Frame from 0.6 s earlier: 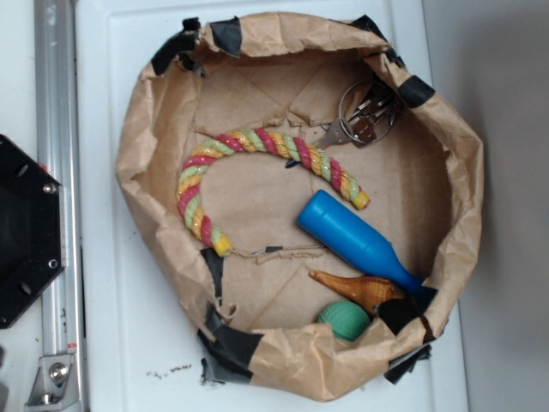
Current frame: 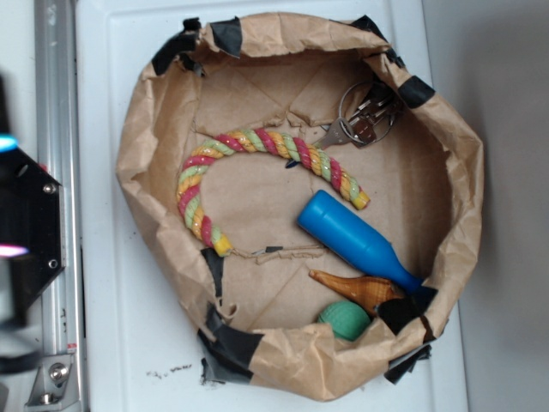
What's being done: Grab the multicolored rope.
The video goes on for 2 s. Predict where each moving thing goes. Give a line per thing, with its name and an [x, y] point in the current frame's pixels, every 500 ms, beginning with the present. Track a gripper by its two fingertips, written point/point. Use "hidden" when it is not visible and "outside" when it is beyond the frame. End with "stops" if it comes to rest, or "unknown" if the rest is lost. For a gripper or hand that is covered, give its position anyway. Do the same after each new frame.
robot's right gripper: [23, 144]/[26, 289] [323, 123]/[298, 221] [322, 123]/[282, 195] [324, 100]/[300, 165] [320, 135]/[304, 170]

